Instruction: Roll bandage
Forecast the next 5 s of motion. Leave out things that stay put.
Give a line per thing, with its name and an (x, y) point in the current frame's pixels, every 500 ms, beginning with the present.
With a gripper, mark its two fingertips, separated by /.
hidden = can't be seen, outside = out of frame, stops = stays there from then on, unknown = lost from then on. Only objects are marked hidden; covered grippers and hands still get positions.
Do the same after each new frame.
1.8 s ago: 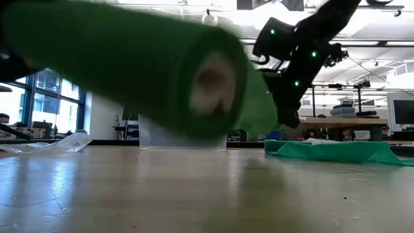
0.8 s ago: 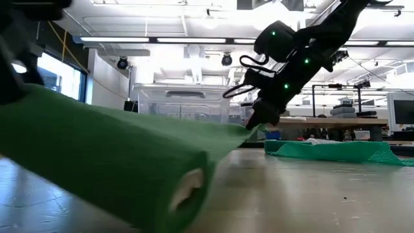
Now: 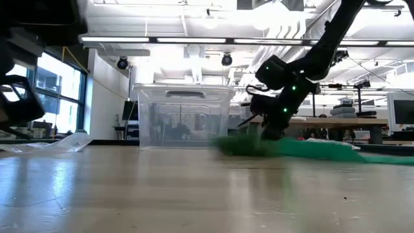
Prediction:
green bandage roll: (247, 146) (254, 146) (254, 146) (254, 146) (254, 146) (262, 144) (252, 70) (262, 61) (272, 51) (281, 42) (281, 40)
robot's left gripper: outside (37, 68)/(37, 67) (153, 30)/(153, 30) (213, 119)/(213, 119) (216, 121)/(216, 121) (210, 94)/(210, 94) (202, 73)/(202, 72) (194, 64)/(200, 62) (251, 52)/(260, 42) (218, 94)/(221, 94) (229, 79)/(241, 74)
robot's right gripper: (261, 141)/(261, 141) (255, 142)/(255, 142) (268, 129)/(268, 122) (263, 118)/(262, 121) (259, 136)/(264, 136) (262, 139)/(263, 139) (260, 38)/(260, 39) outside outside outside outside

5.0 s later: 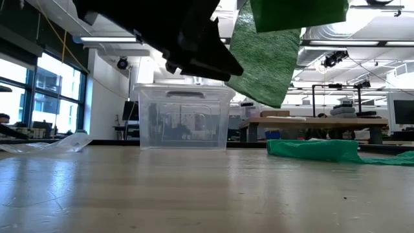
green bandage roll: (281, 40) (281, 41) (280, 42) (280, 43) (281, 42) (281, 104) (284, 144) (289, 154) (294, 155) stops
robot's left gripper: (229, 79)/(241, 74) (241, 56)/(253, 47) (237, 57)/(249, 49) (262, 66)/(269, 63) (190, 116)/(190, 116) (159, 119)/(159, 119) (149, 132)/(149, 132) (171, 128)/(171, 128) (160, 135)/(160, 142) (138, 124)/(134, 141) (147, 140)/(152, 148)
robot's right gripper: outside outside outside outside outside (320, 83)/(313, 83) (344, 168)/(331, 164) (355, 147)/(313, 139) (366, 129)/(312, 124) (374, 74)/(321, 83) (370, 84)/(320, 98)

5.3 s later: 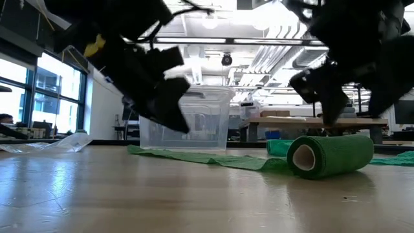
green bandage roll: (294, 157) (294, 157) (294, 157) (294, 157) (294, 157) (290, 157) (278, 155) (282, 155) (293, 146) (302, 131) (300, 120)
robot's left gripper: (180, 130)/(187, 132) (201, 133)/(202, 133) (167, 134)/(165, 140) (195, 87)/(192, 85) (246, 132)/(251, 129) (280, 159)/(294, 154) (251, 155)/(261, 156) (224, 181)/(232, 185) (271, 147)/(283, 148) (289, 107)/(308, 96) (270, 115)/(285, 109)
robot's right gripper: (369, 117)/(329, 125) (367, 144)/(333, 146) (383, 145)/(351, 145) (405, 134)/(369, 134) outside/(364, 140) outside/(371, 182) (407, 179)/(360, 173) outside/(363, 174) outside/(358, 157) outside/(385, 110) outside/(392, 71)

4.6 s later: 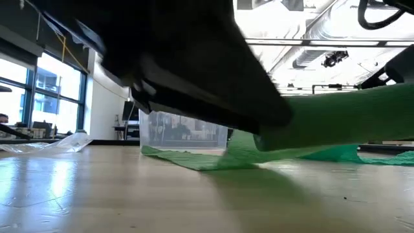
green bandage roll: (304, 128) (299, 118) (296, 116) (308, 127) (309, 136) (304, 151) (303, 127) (288, 86) (278, 69) (270, 75) (274, 78)
robot's left gripper: (274, 116)/(290, 108) (269, 113)/(283, 107) (292, 56)/(293, 55) (288, 65)/(288, 65) (293, 88)/(293, 88) (262, 126)/(279, 122) (250, 109)/(266, 107) (264, 6)/(267, 3) outside outside outside
robot's right gripper: outside/(400, 112) outside/(394, 73) (405, 56)/(364, 85) outside/(400, 124) outside/(386, 140) (398, 133)/(370, 151) (382, 102)/(357, 128) outside outside outside outside/(306, 12)

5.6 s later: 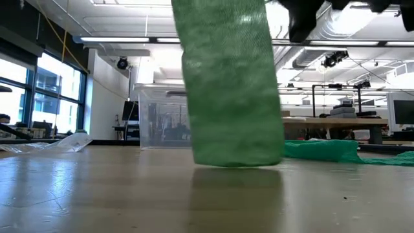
green bandage roll: (232, 78) (272, 69) (284, 93) (329, 114) (329, 108) (325, 69) (320, 38) (302, 43) (285, 48) (271, 47) (259, 46)
robot's left gripper: outside outside outside outside outside outside (305, 10)/(306, 10) (271, 102)/(271, 101) (241, 98)/(241, 98) (209, 38)/(209, 38) (196, 43)/(196, 43)
robot's right gripper: outside outside outside (272, 110)/(268, 119) (254, 172)/(254, 170) (245, 60)/(245, 60) outside outside outside outside outside

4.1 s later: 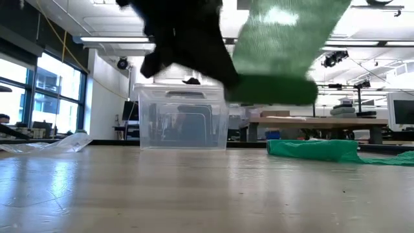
green bandage roll: (281, 49) (269, 47) (256, 45) (248, 45) (256, 48) (265, 52) (295, 98) (275, 86) (239, 63) (247, 74) (256, 86)
robot's left gripper: (234, 81)/(234, 81) (204, 39)/(204, 39) (195, 52)/(195, 52) (193, 60)/(193, 60) (187, 48)/(187, 48) (176, 27)/(176, 27) (177, 9)/(177, 9) outside outside outside outside
robot's right gripper: outside outside outside outside outside outside (411, 147)/(411, 147) (352, 140)/(352, 140) (292, 141)/(282, 131) outside outside

